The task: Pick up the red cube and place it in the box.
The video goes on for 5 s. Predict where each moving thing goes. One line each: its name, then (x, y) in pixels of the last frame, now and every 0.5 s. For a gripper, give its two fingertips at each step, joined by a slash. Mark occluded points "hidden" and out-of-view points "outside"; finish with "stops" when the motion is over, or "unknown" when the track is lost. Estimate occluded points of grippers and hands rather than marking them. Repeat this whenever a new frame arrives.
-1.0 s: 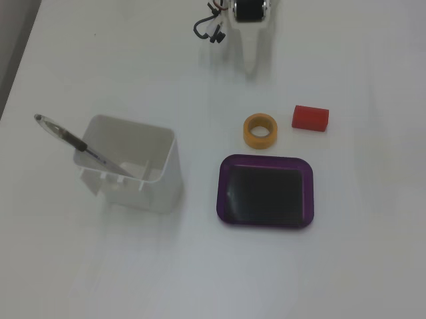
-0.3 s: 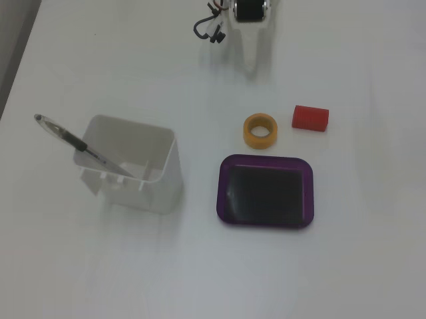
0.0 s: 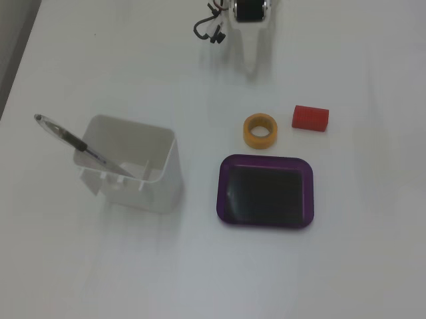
red cube: (310, 118) (310, 118) (310, 118) (310, 118) (310, 118) (309, 122) (302, 138) (296, 154) (279, 167) (257, 176) (248, 178)
gripper: (251, 63)/(251, 65) (237, 45)/(238, 45) (311, 58)/(313, 68) (305, 83)/(296, 107) (317, 99)/(310, 127) (315, 105)/(314, 111) (332, 99)/(333, 103) (299, 138)/(301, 140) (274, 181)/(275, 185) (263, 183)/(263, 186) (246, 172)/(246, 176)

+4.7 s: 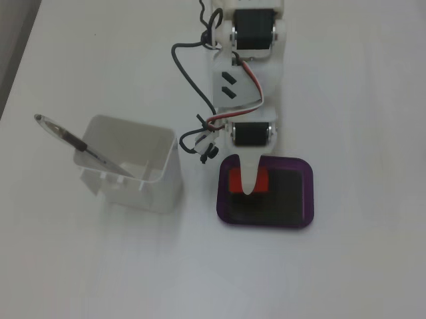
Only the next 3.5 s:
gripper: (252, 180)/(252, 184) (248, 169)/(249, 175) (248, 152)/(249, 168) (255, 40)/(257, 52) (241, 32)/(241, 37) (242, 62)/(242, 68) (249, 71)/(250, 78) (249, 70)/(249, 72)

